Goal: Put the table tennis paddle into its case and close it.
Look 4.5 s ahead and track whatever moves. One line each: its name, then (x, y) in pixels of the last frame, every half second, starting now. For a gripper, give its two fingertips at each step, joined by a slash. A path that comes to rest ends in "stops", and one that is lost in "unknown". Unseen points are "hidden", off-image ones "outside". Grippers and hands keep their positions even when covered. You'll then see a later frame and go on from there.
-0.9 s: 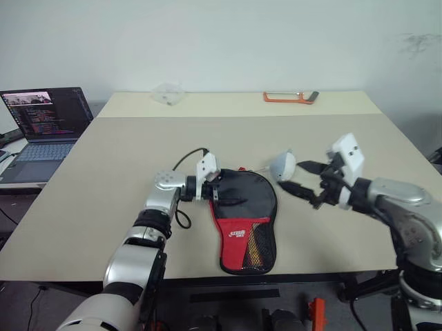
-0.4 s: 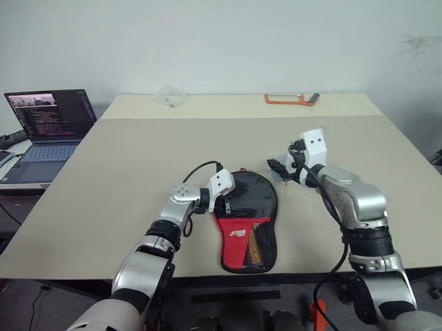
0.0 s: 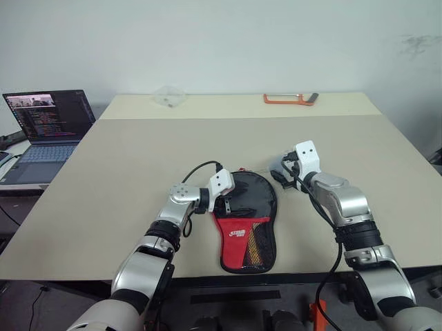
red and black paddle case: (245, 220) (246, 220) (247, 220) (250, 221) (257, 223) (264, 226) (264, 226) (262, 227) (258, 225) (258, 224)
light blue plush zipper charm: (282, 168) (284, 165) (302, 165) (317, 198) (328, 255) (324, 294) (292, 300) hidden hidden (279, 322)
left gripper: (256, 211)/(247, 190) (256, 211)/(248, 190) (258, 212)/(248, 190) (261, 213)/(252, 190) (267, 215)/(259, 191) (276, 218)/(267, 193) (280, 217)/(270, 194) (275, 216)/(266, 193) (249, 207)/(238, 183) (237, 203)/(226, 178)
right gripper: (270, 171)/(286, 156) (277, 169)/(285, 157) (294, 170)/(303, 159) (314, 204)/(322, 192) (329, 264)/(337, 249) (331, 301)/(344, 286) (321, 300)/(336, 290) (303, 300)/(314, 269) (286, 224)/(300, 202) (287, 196)/(300, 178)

